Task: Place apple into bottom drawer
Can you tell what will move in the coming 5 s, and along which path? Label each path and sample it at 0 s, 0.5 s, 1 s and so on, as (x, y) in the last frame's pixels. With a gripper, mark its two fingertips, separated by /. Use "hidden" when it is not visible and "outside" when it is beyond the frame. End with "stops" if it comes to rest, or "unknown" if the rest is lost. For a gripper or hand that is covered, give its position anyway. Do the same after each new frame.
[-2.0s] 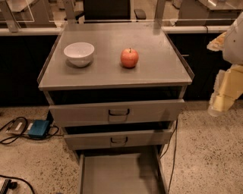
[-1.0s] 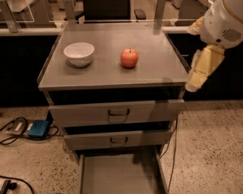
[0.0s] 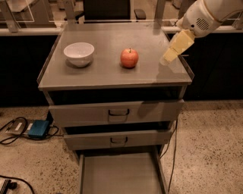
robot gripper: (164, 62)/(176, 25) (155, 58)/(167, 26) (144, 54)/(154, 27) (135, 58)/(145, 33) (129, 62)/(137, 39) (126, 66)/(132, 44) (128, 72)/(131, 49) (128, 71)/(130, 50) (128, 68)/(129, 52) stops

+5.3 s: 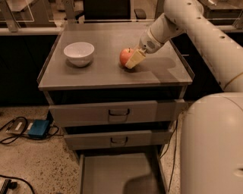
red apple: (128, 57) (145, 53) (161, 55) (168, 79) (166, 98) (160, 100) (148, 115) (137, 133) (133, 141) (129, 144) (125, 150)
robot gripper: (128, 67)/(129, 53) (143, 63)/(145, 48) (159, 67)/(161, 49) (165, 92)/(168, 71) (162, 113)/(166, 91) (156, 114)/(159, 93) (144, 128)/(147, 109) (133, 146)/(136, 127) (129, 154)/(132, 136) (126, 157)/(129, 139) (121, 161)/(124, 146)

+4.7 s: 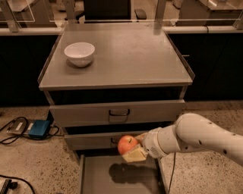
red apple: (128, 145) (124, 151) (121, 154) (122, 158) (119, 161) (123, 166) (127, 170) (128, 171) (131, 172) stops
robot gripper: (125, 158)/(128, 140) (121, 162)/(123, 147) (119, 164)/(121, 149) (120, 167)/(122, 153) (117, 171)/(120, 157) (121, 176)/(124, 162) (125, 179)/(128, 164) (126, 179)/(129, 165) (128, 180)/(131, 167) stops

